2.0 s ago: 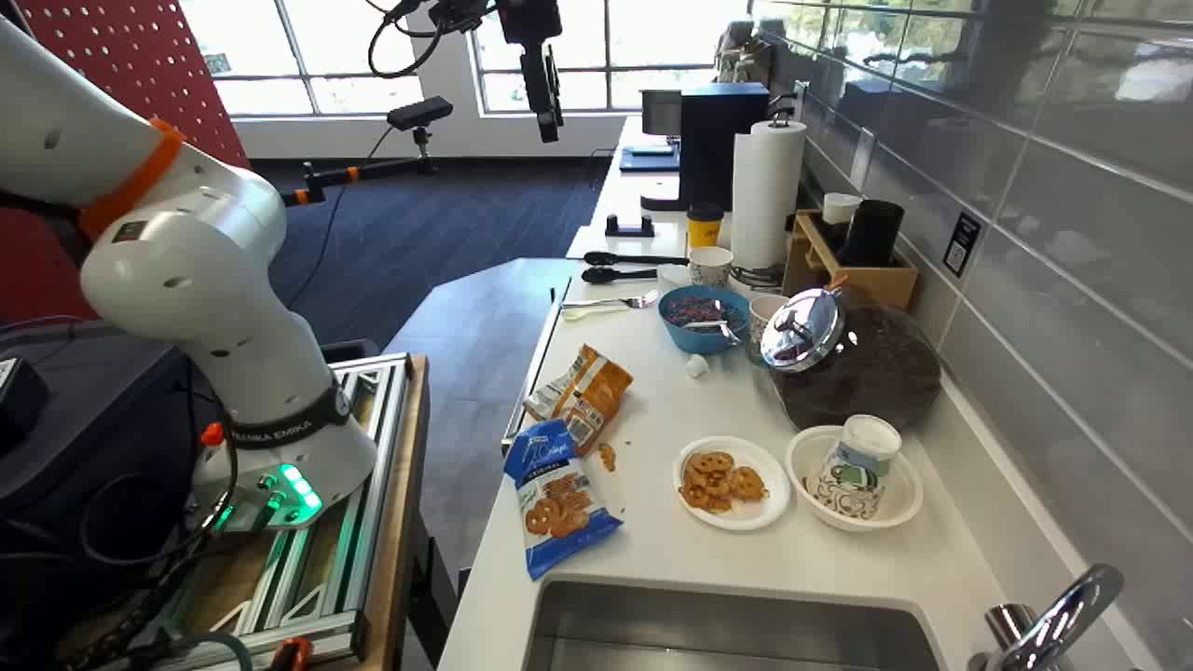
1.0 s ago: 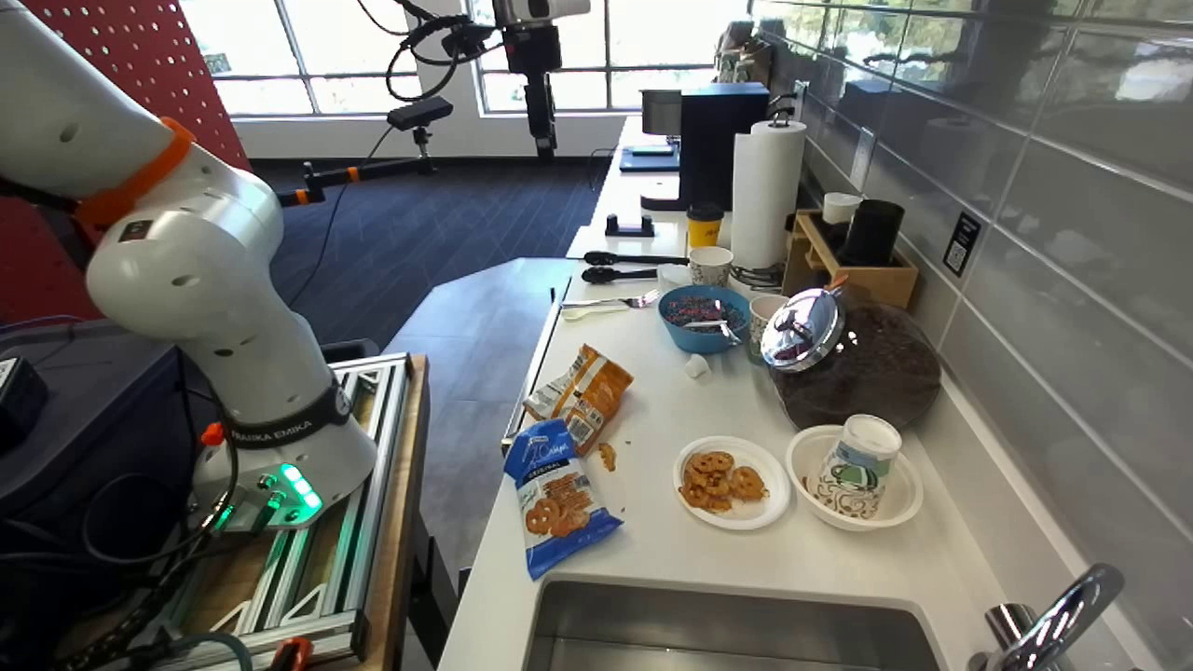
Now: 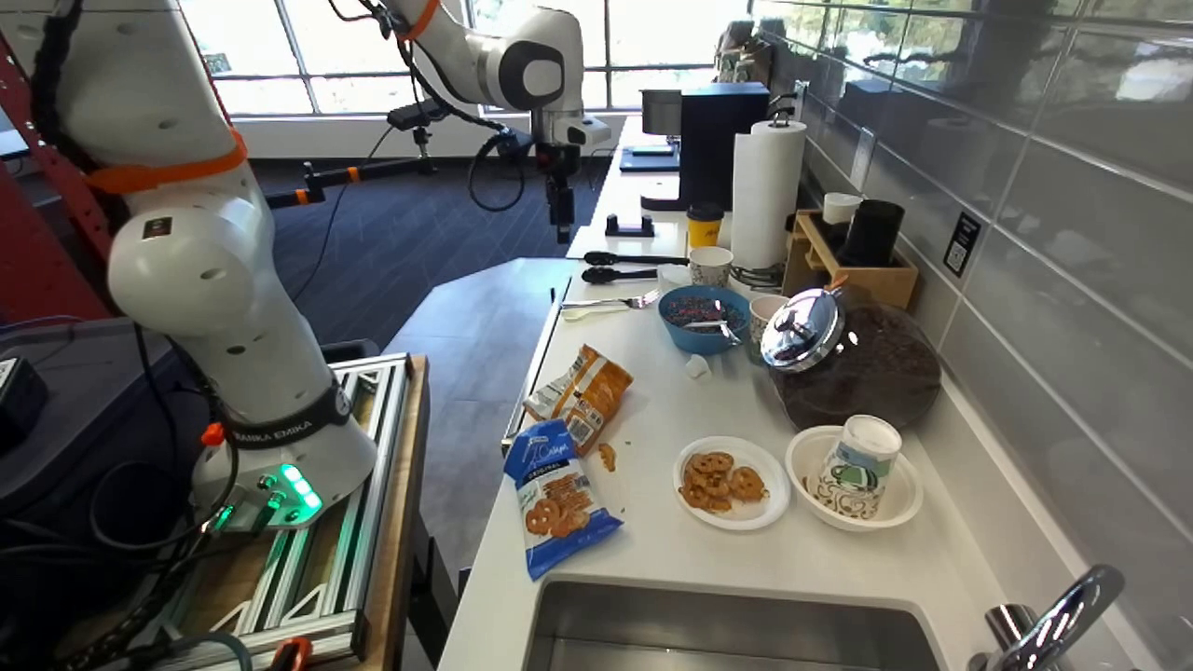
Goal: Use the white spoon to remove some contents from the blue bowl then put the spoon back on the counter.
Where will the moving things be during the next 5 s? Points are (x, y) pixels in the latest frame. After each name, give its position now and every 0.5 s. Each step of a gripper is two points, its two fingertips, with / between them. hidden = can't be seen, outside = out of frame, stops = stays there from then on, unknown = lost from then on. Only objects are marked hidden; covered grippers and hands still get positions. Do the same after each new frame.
white plastic spoon: (593, 313) (593, 313) (593, 313) (593, 313) (593, 313) (593, 313) (593, 313) (593, 313) (593, 314) (594, 318) (615, 291)
gripper: (564, 242)/(556, 225) (579, 258)/(569, 240) (581, 263)/(571, 244) (594, 295)/(585, 275) (601, 308)/(592, 289) (611, 313)/(602, 293) (616, 320)/(607, 301) (611, 327)/(602, 309) (610, 325)/(604, 312) (613, 320)/(612, 317) (636, 285)/(634, 282)

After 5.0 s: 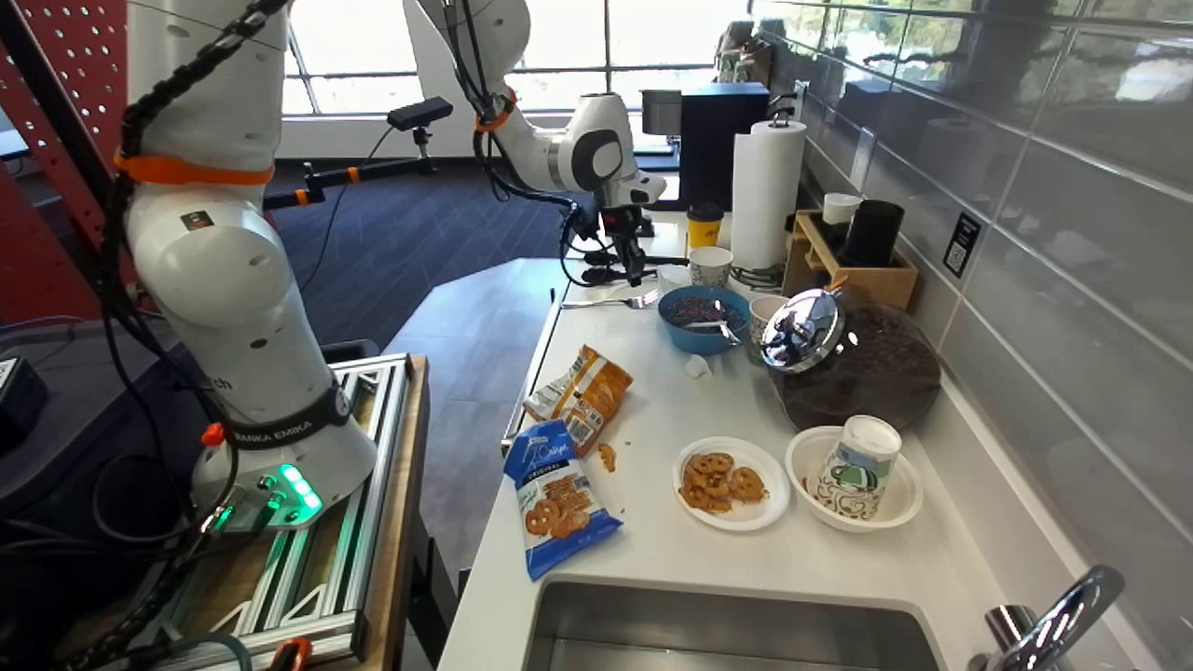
white plastic spoon: (615, 291) (647, 244) (652, 239) (684, 243) (705, 259) (714, 273) (726, 282) (737, 289) (717, 295) stops
gripper: (636, 285)/(634, 282) (668, 226)/(665, 225) (672, 222)/(668, 221) (688, 224)/(684, 223) (716, 233)/(711, 231) (737, 247)/(732, 245) (746, 265)/(741, 262) (752, 278)/(748, 275) (738, 281)/(735, 278) (735, 284)/(733, 281) (724, 288)/(722, 285)

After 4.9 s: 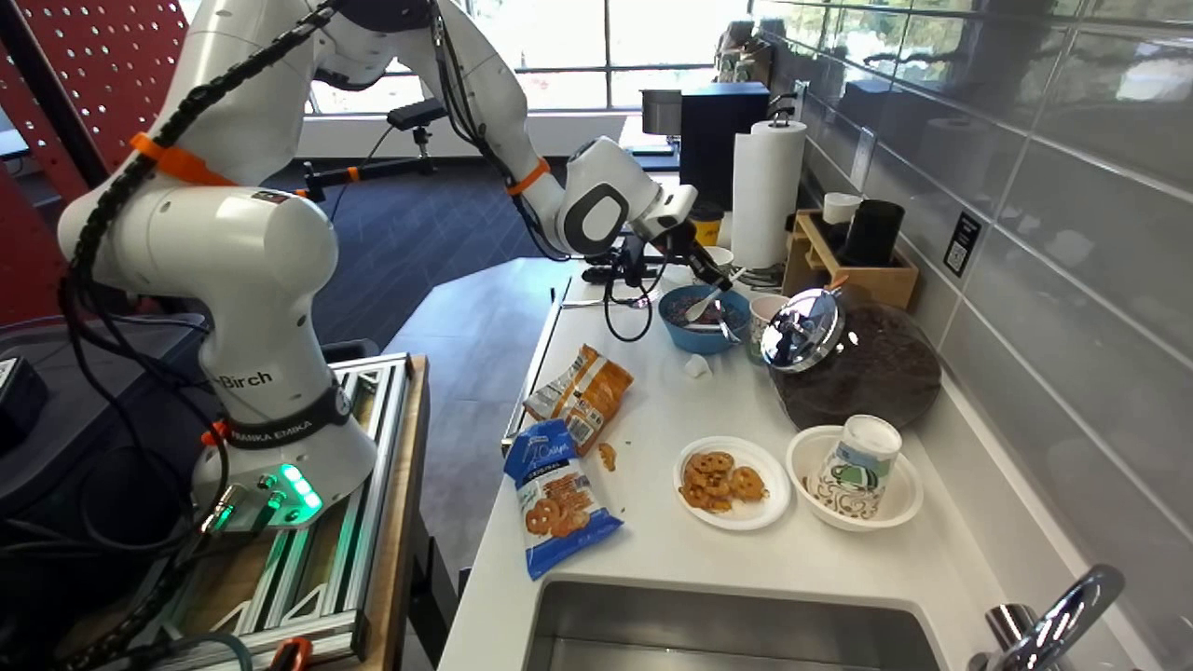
white plastic spoon: (710, 298) (708, 300) (705, 304) (702, 304) (700, 304) (697, 300) (695, 290) (680, 279) (664, 276) (645, 289) (626, 304)
gripper: (726, 287)/(724, 284) (722, 291)/(721, 288) (720, 297)/(719, 294) (720, 297)/(719, 295) (718, 298)/(716, 296) (719, 298)/(717, 296) (723, 287)/(721, 285) (709, 272)/(707, 269) (692, 269)/(688, 267) (664, 281)/(659, 280) (646, 294)/(640, 294)

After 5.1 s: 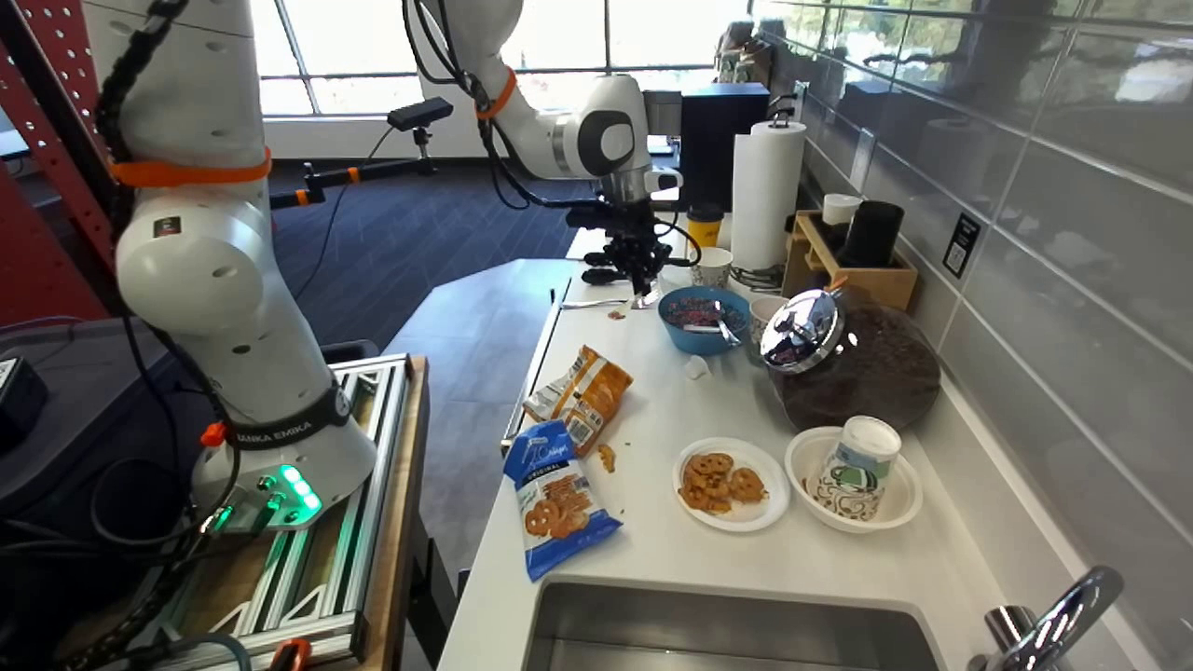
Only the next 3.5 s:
white plastic spoon: (626, 304) (620, 309) (613, 330) (617, 339) stops
gripper: (647, 294)/(641, 293) (635, 299)/(630, 298) (628, 318)/(622, 317) (628, 328)/(622, 328) (631, 329)/(620, 328) (632, 304)/(599, 297) (621, 262)/(589, 241) (587, 256)/(569, 229)

